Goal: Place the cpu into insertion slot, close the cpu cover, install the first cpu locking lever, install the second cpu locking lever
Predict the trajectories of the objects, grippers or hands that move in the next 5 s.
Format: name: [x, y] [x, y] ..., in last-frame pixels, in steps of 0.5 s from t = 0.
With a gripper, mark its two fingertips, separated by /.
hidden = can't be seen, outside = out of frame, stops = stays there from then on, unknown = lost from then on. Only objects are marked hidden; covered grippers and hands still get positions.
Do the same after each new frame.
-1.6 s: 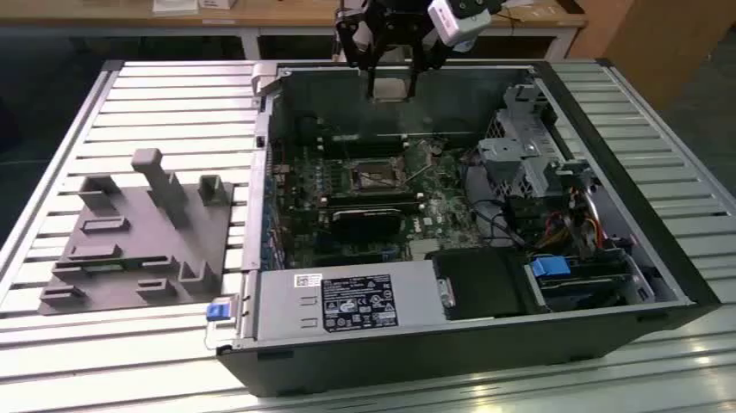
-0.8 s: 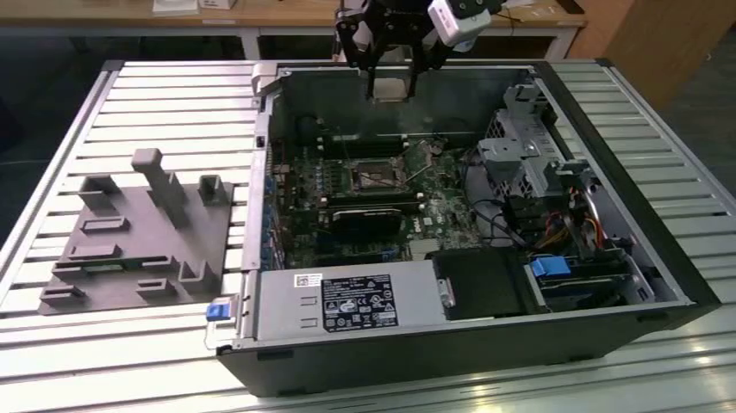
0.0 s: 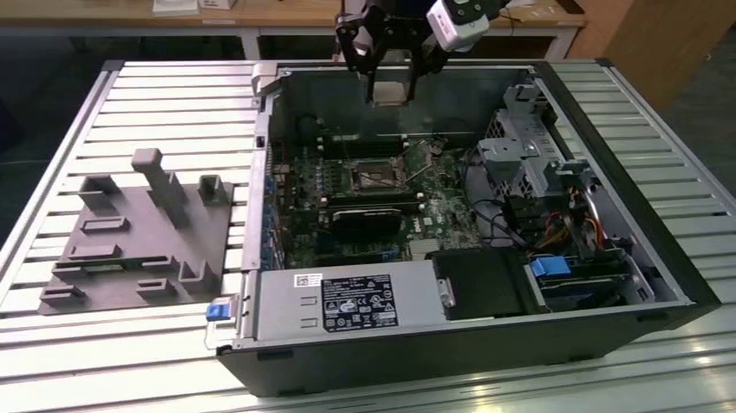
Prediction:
silver square CPU: [390, 93] [389, 96] [389, 99] [388, 101] [388, 104] [388, 107] [387, 110] [387, 113] [387, 116] [386, 119] [386, 122]
gripper: [407, 96]/[373, 96] [407, 99]/[373, 99] [406, 102]/[373, 101] [406, 104]/[373, 104] [406, 107]/[372, 106] [405, 109]/[372, 109] [405, 112]/[372, 112] [404, 115]/[372, 115] [404, 119]/[371, 119] [403, 122]/[371, 122] [403, 125]/[371, 125]

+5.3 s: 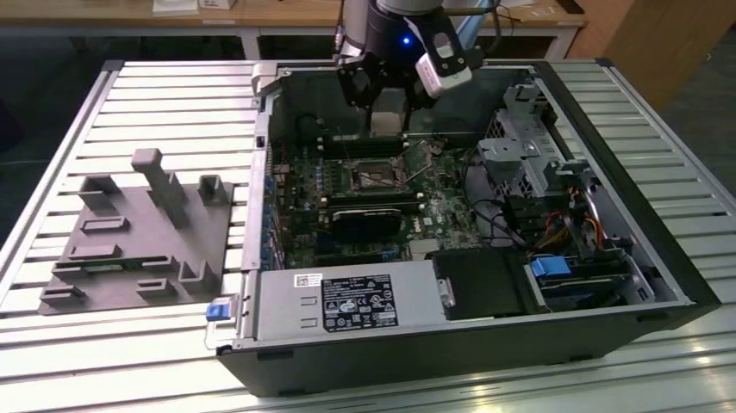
silver square CPU: [386, 124] [386, 126] [386, 128] [386, 130] [387, 131] [387, 132] [387, 133] [388, 135] stops
gripper: [403, 127]/[371, 126] [403, 129]/[372, 127] [404, 132]/[373, 128] [405, 135]/[374, 128] [405, 137]/[375, 129] [406, 139]/[376, 129] [406, 141]/[378, 130] [406, 144]/[379, 131] [406, 146]/[381, 132] stops

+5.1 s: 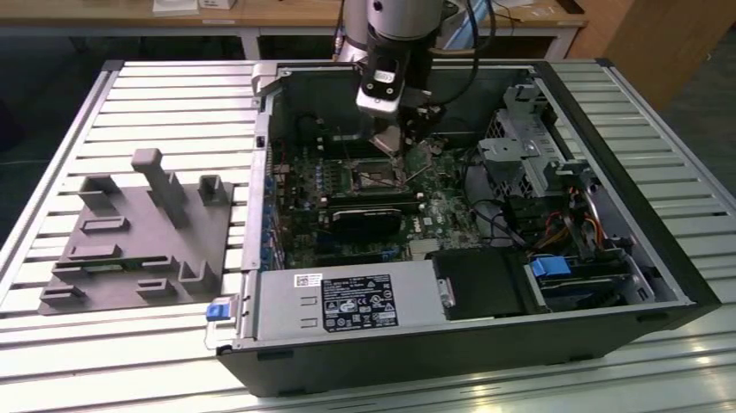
silver square CPU: [390, 140] [391, 142] [391, 144] [392, 146] [393, 147] [393, 149] [392, 151] [391, 154] [390, 156] [389, 158] [386, 160]
gripper: [405, 151]/[384, 134] [405, 153]/[386, 135] [404, 155]/[387, 136] [404, 157]/[389, 137] [403, 159]/[391, 139] [402, 161]/[392, 140] [401, 164]/[393, 143] [399, 167]/[394, 145] [397, 170]/[392, 148] [394, 172]/[389, 151] [391, 174]/[386, 153]

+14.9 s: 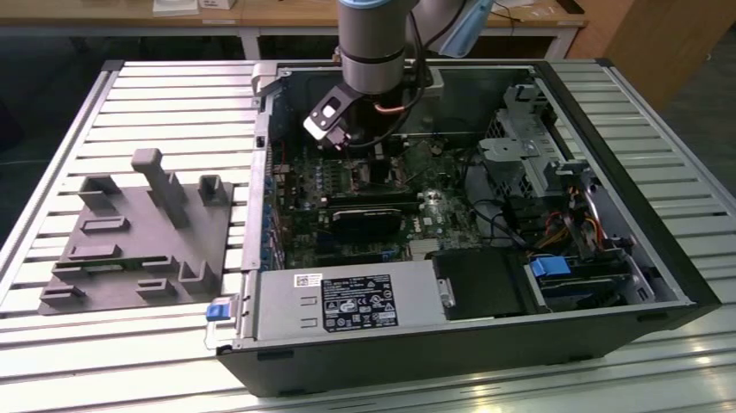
gripper: [378, 185]/[375, 162] [379, 183]/[375, 159] [379, 183]/[375, 159] [378, 181]/[376, 162] [378, 177]/[376, 167] [377, 172]/[377, 171] [377, 172]/[377, 172] [377, 171]/[377, 171] [377, 168]/[377, 168] [378, 164]/[378, 164] [378, 161]/[378, 161]

